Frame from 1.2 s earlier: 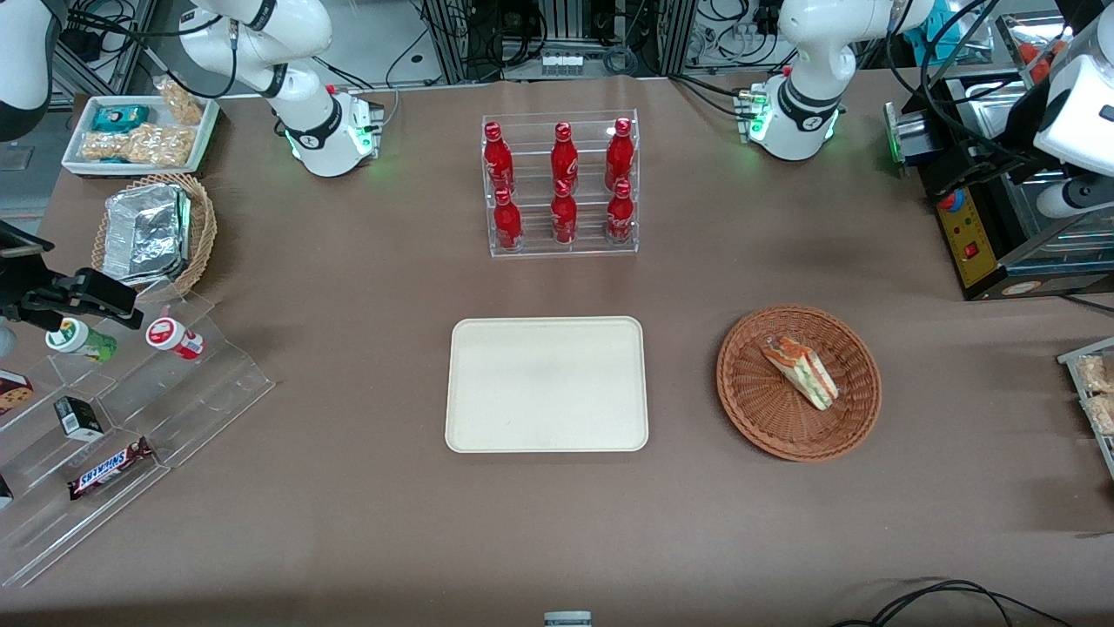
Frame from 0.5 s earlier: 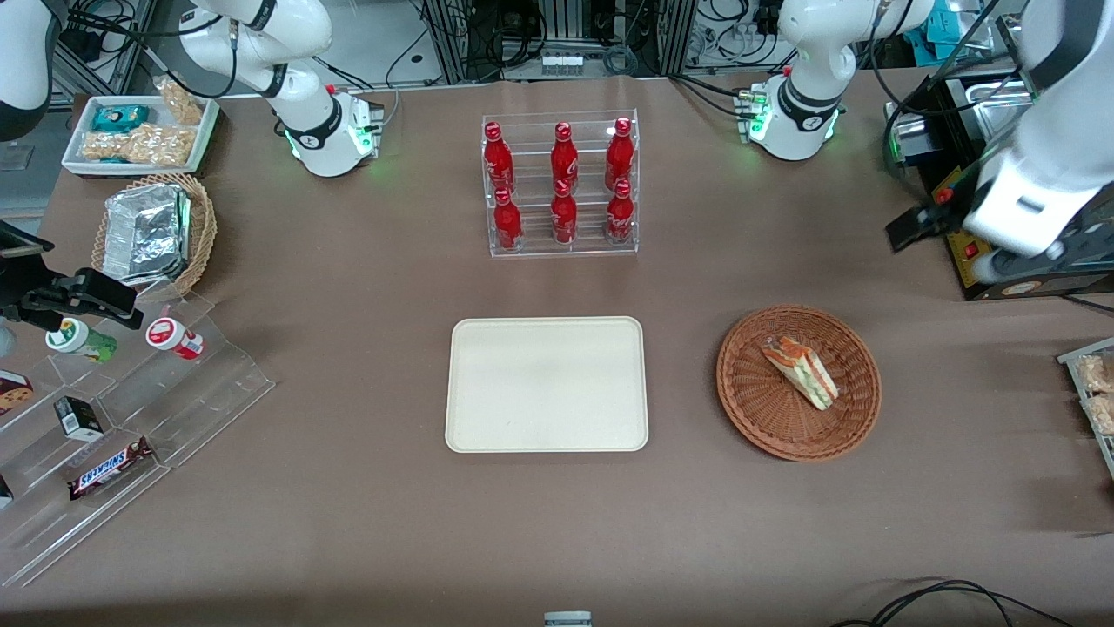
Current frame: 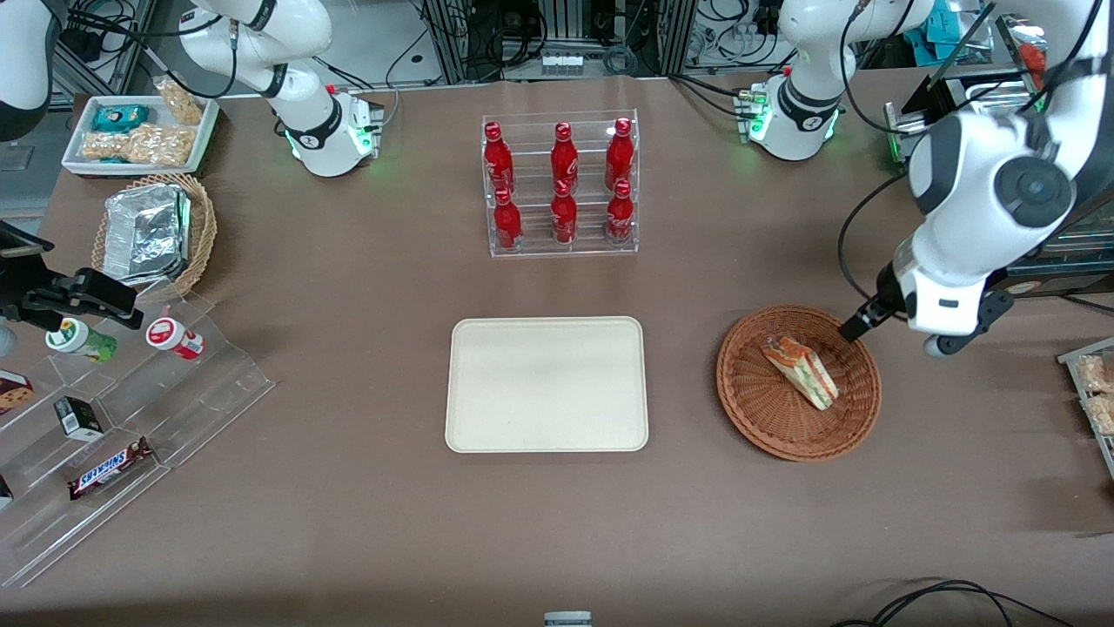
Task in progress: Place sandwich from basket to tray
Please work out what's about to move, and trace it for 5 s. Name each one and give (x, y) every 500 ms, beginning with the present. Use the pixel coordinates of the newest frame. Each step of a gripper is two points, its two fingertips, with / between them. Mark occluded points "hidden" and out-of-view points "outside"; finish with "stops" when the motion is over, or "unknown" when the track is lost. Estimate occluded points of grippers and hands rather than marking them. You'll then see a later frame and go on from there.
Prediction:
wrapped triangular sandwich: (801, 371) (801, 371) (801, 371) (768, 362) (725, 349) (682, 337) (622, 358) (560, 380) (543, 387) stops
right gripper: (926, 347)/(938, 357) (892, 367)/(906, 378) (858, 387)/(874, 399) (800, 379)/(821, 388) (736, 362)/(762, 367) (671, 346)/(702, 346) (609, 372)/(640, 372) (548, 400)/(578, 400) (635, 369)/(660, 372) (779, 315)/(799, 323) (924, 261)/(937, 274)

